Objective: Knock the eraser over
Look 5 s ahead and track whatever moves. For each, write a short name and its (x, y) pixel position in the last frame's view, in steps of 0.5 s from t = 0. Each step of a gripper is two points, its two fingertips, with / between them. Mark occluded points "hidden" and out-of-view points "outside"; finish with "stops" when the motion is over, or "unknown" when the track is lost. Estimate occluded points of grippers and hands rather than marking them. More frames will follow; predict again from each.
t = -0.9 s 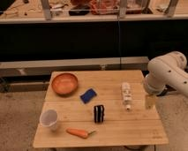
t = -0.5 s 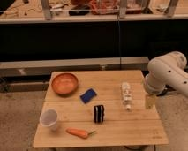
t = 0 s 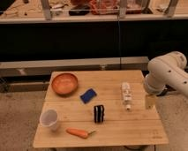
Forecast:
robot's right gripper: (146, 109)/(141, 87) (146, 109)/(141, 87) (144, 111)/(138, 89) (138, 115)/(129, 94) (132, 118)/(123, 97) (127, 120)/(117, 99) (124, 122)/(114, 101) (122, 123)/(111, 103) (121, 123)/(110, 104) (119, 124)/(108, 105) (118, 125)/(106, 106)

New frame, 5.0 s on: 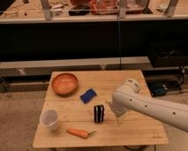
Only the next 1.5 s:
robot's right gripper: (118, 125)/(106, 106) (117, 125)/(105, 106) (112, 120)/(105, 110) (105, 114)/(104, 112)

